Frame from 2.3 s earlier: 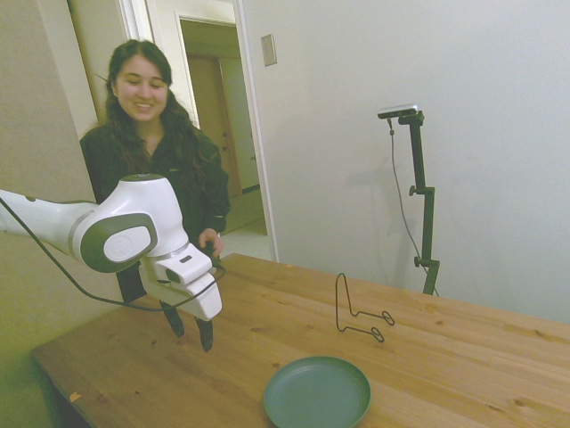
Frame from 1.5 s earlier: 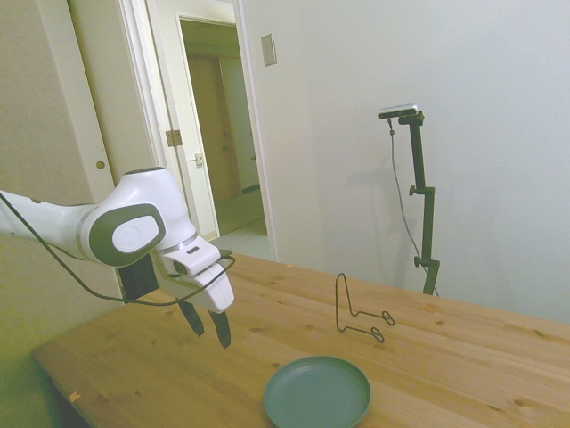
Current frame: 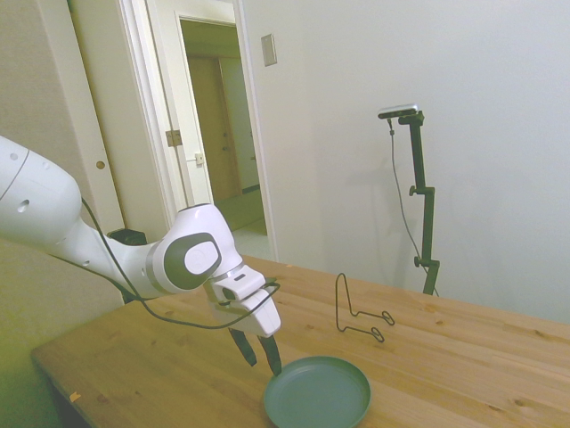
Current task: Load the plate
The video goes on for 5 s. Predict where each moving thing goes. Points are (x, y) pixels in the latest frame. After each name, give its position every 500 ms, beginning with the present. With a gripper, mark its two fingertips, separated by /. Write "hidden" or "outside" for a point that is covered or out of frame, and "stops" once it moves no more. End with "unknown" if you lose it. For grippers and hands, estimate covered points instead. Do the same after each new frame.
green plate: (317, 395) (317, 395) (317, 395) (317, 395) (308, 395) (302, 388) (290, 366) (276, 335) (274, 318) (282, 313) (296, 302)
gripper: (276, 368)/(254, 360) (277, 377)/(255, 368) (280, 378)/(258, 369) (281, 379)/(268, 373) (280, 377)/(277, 375) (271, 354)/(271, 354) (261, 331)/(261, 331) (245, 287)/(245, 287) (241, 282)/(241, 282) (248, 274)/(248, 274) (259, 268)/(259, 268)

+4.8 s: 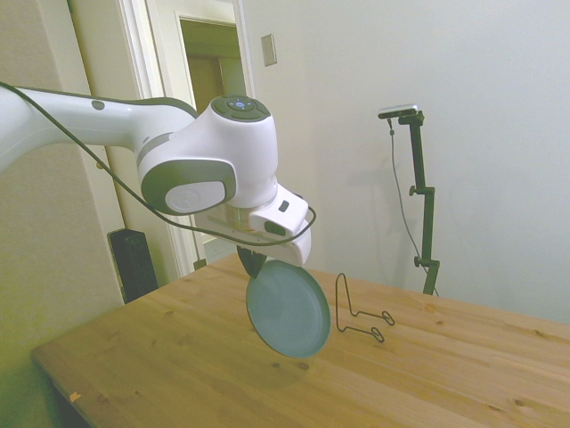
green plate: (288, 309) (308, 293) (318, 283) (333, 275) (347, 269) (354, 270) (356, 262) (354, 267) (354, 274) (354, 280) (354, 285)
gripper: (254, 273)/(254, 273) (273, 260)/(273, 260) (285, 252)/(285, 252) (296, 243)/(296, 243) (319, 239)/(319, 239) (326, 243)/(326, 243) (328, 236)/(328, 236) (325, 240)/(325, 240) (326, 247)/(326, 247) (327, 254)/(327, 254) (331, 262)/(331, 262)

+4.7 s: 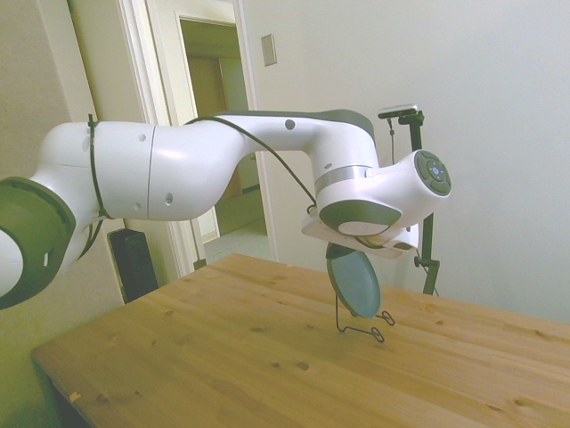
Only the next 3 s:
green plate: (354, 282) (354, 288) (353, 293) (351, 295) (349, 296) (349, 299) (349, 301)
gripper: (328, 255)/(328, 255) (332, 263)/(332, 263) (330, 266)/(330, 266) (327, 269)/(327, 269) (324, 270)/(324, 270) (325, 269)/(325, 269) (327, 273)/(327, 273)

